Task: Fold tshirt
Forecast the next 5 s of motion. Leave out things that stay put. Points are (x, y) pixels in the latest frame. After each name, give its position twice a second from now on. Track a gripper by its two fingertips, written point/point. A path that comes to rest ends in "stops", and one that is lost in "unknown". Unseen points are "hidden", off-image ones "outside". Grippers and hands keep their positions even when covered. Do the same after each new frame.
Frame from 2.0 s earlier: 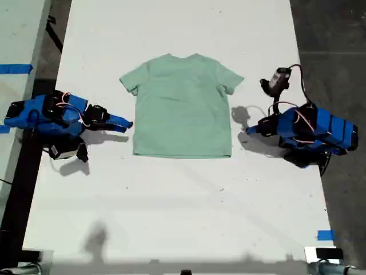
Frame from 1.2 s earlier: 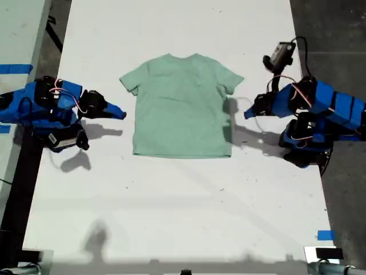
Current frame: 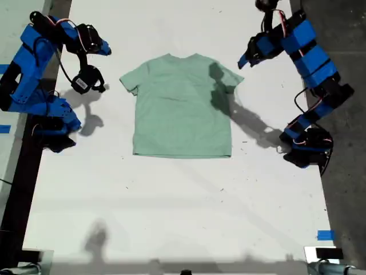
green t-shirt: (182, 105) (182, 105) (182, 105) (189, 104) (190, 103) (188, 104) (186, 105) stops
robot's left gripper: (109, 52)/(109, 52) (109, 53)/(109, 53) (109, 54)/(109, 54) (109, 55)/(109, 55) (109, 56)/(109, 56) (109, 55)/(109, 55) (113, 56)/(113, 56) (114, 56)/(114, 56) (115, 57)/(115, 57) (127, 69)/(139, 68) (131, 72)/(144, 71)
robot's right gripper: (251, 64)/(244, 64) (245, 68)/(231, 70) (244, 78)/(231, 80) (242, 79)/(239, 79) (241, 80)/(240, 80) (232, 68)/(231, 68) (205, 73)/(204, 73) (195, 91)/(186, 93) (205, 76)/(196, 78) (215, 75)/(208, 77) (217, 78)/(211, 80)

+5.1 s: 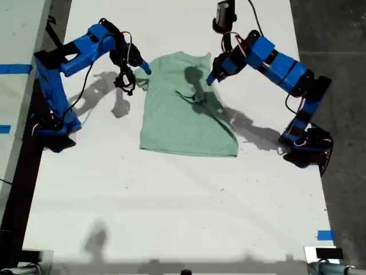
green t-shirt: (184, 107) (180, 106) (177, 106) (175, 105) (178, 105) stops
robot's left gripper: (134, 73)/(146, 72) (133, 75)/(145, 75) (135, 76)/(135, 76) (128, 65)/(129, 65) (157, 59)/(158, 59) (174, 73)/(183, 73) (152, 67)/(161, 67) (141, 111)/(152, 111) (131, 124)/(140, 123) stops
robot's right gripper: (218, 78)/(212, 79) (227, 80)/(221, 81) (231, 78)/(226, 79) (232, 79)/(227, 80) (234, 80)/(229, 81) (236, 82)/(231, 83) (241, 87)/(236, 89) (242, 108)/(238, 110) (245, 122)/(237, 126) (239, 128)/(230, 133) (236, 132)/(228, 136)

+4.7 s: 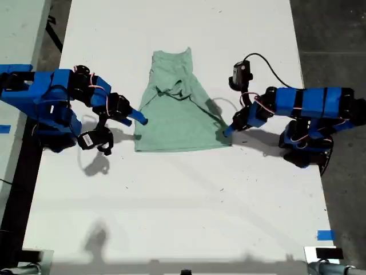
green t-shirt: (179, 107) (179, 107) (183, 107) (185, 109) (179, 108) (175, 108) (174, 108) (171, 109) (167, 110) (163, 111) (163, 112)
robot's left gripper: (131, 125)/(141, 123) (131, 125)/(141, 123) (131, 125)/(141, 124) (131, 125)/(141, 124) (131, 126)/(141, 125) (131, 126)/(141, 125) (130, 127)/(140, 126) (130, 131)/(140, 131) (135, 137)/(142, 138) (132, 136)/(132, 136) (129, 128)/(130, 128)
robot's right gripper: (238, 129)/(229, 132) (236, 133)/(227, 137) (236, 135)/(235, 135) (231, 132)/(231, 132) (199, 140)/(199, 140) (201, 140)/(189, 147) (206, 132)/(196, 137) (206, 132)/(197, 137) (207, 133)/(199, 138) (211, 135)/(202, 140) (210, 135)/(202, 141)

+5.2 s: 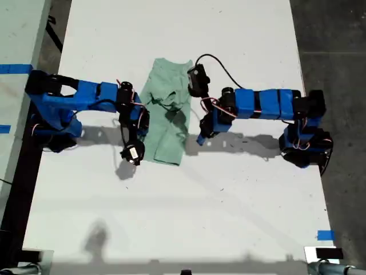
green t-shirt: (165, 112) (170, 112) (170, 112) (170, 112) (170, 112) (172, 116) (175, 121) (178, 127) (177, 126) (179, 113) (178, 112)
robot's left gripper: (141, 134)/(141, 134) (155, 141)/(163, 144) (149, 135)/(161, 139) (129, 122)/(143, 124) (133, 135)/(148, 137) (140, 150)/(153, 155) (148, 154)/(148, 154) (149, 166)/(150, 166) (152, 158)/(152, 159) (162, 106)/(163, 106) (145, 54)/(159, 51)
robot's right gripper: (211, 136)/(203, 141) (210, 136)/(202, 141) (210, 136)/(202, 141) (208, 133)/(200, 137) (196, 142)/(184, 149) (194, 151)/(182, 159) (190, 150)/(189, 151) (202, 164)/(201, 164) (197, 152)/(196, 153) (196, 108)/(195, 108) (225, 65)/(205, 65)

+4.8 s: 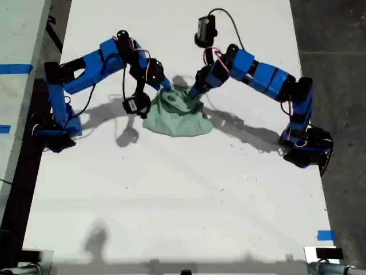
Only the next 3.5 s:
robot's left gripper: (160, 85)/(166, 85) (128, 44)/(141, 38) (121, 101)/(122, 101) (124, 127)/(124, 127) (125, 127)/(126, 127) (125, 127)/(125, 127) (125, 127)/(125, 127) (125, 132)/(127, 130)
robot's right gripper: (202, 89)/(194, 90) (260, 61)/(242, 60) (259, 110)/(257, 110) (233, 118)/(233, 118) (177, 125)/(177, 125) (180, 123)/(180, 123) (214, 40)/(214, 40) (240, 96)/(240, 96)

